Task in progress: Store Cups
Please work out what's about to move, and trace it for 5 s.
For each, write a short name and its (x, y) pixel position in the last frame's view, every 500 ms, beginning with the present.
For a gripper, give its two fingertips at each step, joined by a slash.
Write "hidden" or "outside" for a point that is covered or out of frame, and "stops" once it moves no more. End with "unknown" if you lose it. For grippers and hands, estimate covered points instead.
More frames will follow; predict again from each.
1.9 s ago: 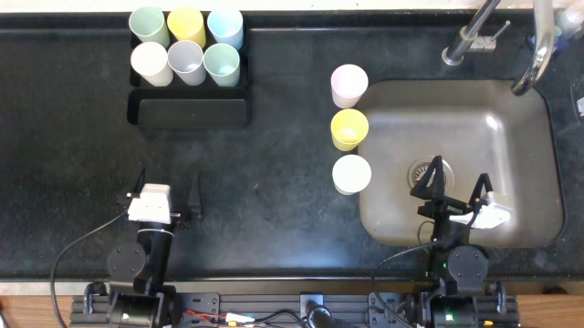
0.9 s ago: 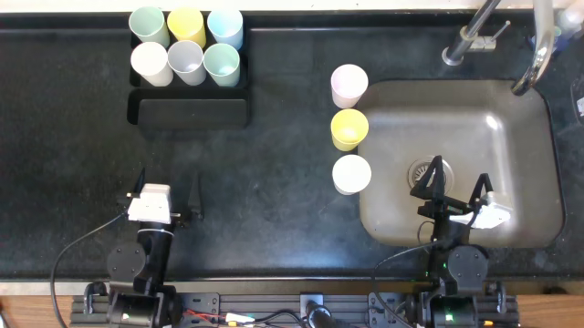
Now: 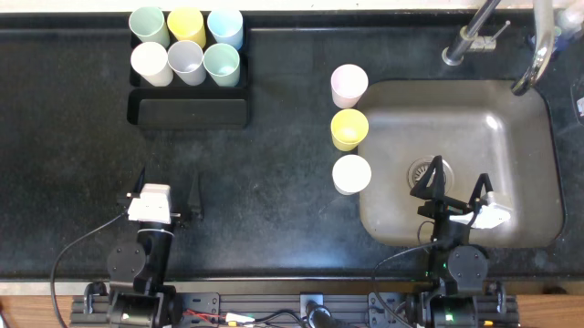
pink cup: (349, 86) (349, 86) (349, 86) (349, 86) (349, 86) (349, 86) (349, 86) (339, 87) (297, 41) (172, 98) (140, 110)
robot's left gripper: (145, 167)/(195, 172) (164, 157)/(211, 170) outside (304, 34)/(350, 33) (301, 64)/(343, 55) (302, 85)/(343, 77) (303, 88)/(345, 81) (318, 91)/(325, 90) (308, 69)/(308, 69) (116, 92)/(117, 91) (128, 125)/(129, 125)

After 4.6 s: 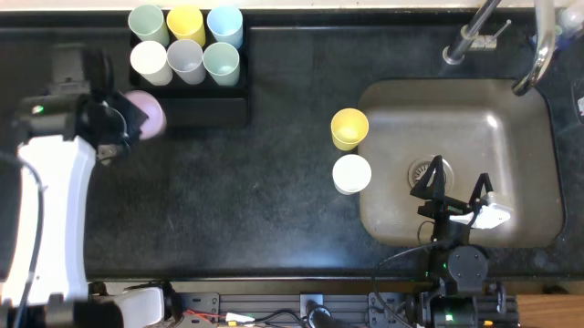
pink cup: (142, 115) (140, 109) (143, 96) (144, 100) stops
robot's left gripper: (125, 122)/(125, 121) (129, 127)/(129, 126) (131, 111)/(132, 110) (128, 116)/(128, 115) (130, 119)/(130, 119) (134, 121)/(134, 120) (125, 137)/(143, 98) (199, 62)/(241, 36) (299, 113)/(344, 101) (303, 126)/(346, 115) (305, 133)/(345, 123)

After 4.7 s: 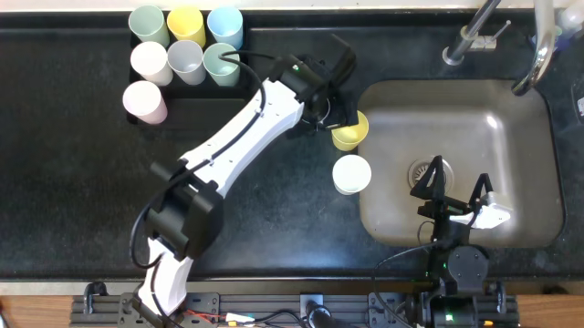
yellow cup: (349, 129) (346, 124) (330, 118) (266, 108) (203, 97) (188, 93) (184, 95) (186, 100) stops
robot's left gripper: (305, 129)/(347, 118) (307, 135)/(344, 125) (325, 123)/(325, 122) (231, 90)/(232, 89) (180, 101)/(181, 100) (178, 107)/(178, 107) (178, 110)/(178, 110) (180, 116)/(180, 115) (174, 131)/(185, 100) (163, 127)/(177, 84) (110, 154)/(159, 127)

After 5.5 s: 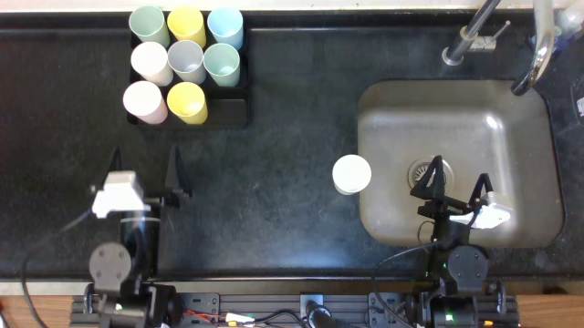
white cup: (351, 174) (351, 174) (351, 174) (351, 174) (351, 174) (351, 174) (351, 174) (351, 174) (351, 174) (349, 175) (341, 165)
robot's left gripper: (120, 145)/(173, 143) (136, 170)/(185, 168) stops
robot's right gripper: (441, 159)/(486, 176) (441, 159)/(486, 176) (441, 159)/(486, 176) (441, 159)/(486, 176) (439, 161)/(484, 178) (438, 131)/(500, 141) (370, 146)/(416, 120) (359, 170)/(393, 141) (363, 170)/(397, 141) (364, 170)/(397, 142) (354, 171)/(354, 171)

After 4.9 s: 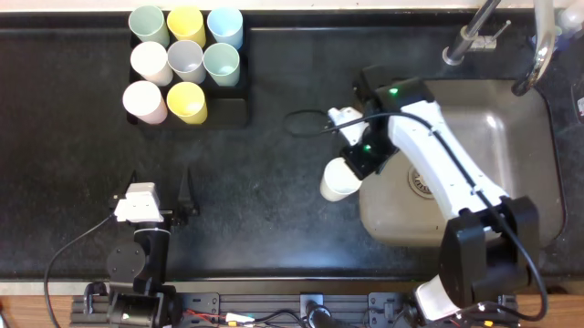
white cup: (341, 179) (342, 108) (298, 108) (254, 108) (228, 106) stops
robot's right gripper: (360, 170)/(360, 169) (363, 111)/(363, 111) (275, 70)/(275, 70) (249, 96)/(249, 96) (243, 94)/(243, 94) (248, 93)/(249, 93) (249, 93)/(249, 93) (252, 99)/(252, 99) (237, 114)/(265, 82) (245, 83)/(277, 53) (348, 3)/outside

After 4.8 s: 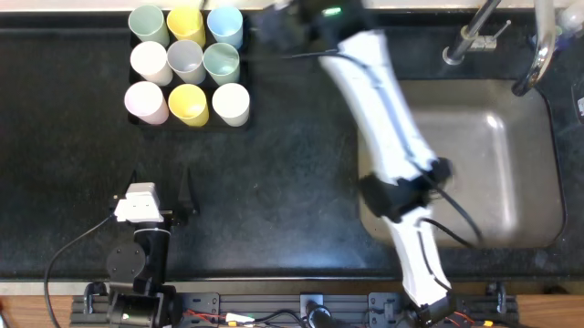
robot's right gripper: (271, 33)/(316, 6) (429, 66)/(495, 69) (424, 125)/(481, 134) (410, 144)/(464, 151) (430, 159)/(482, 173) (441, 161)/(492, 177) (441, 161)/(492, 177) (423, 161)/(476, 170) (400, 166)/(451, 164) stops

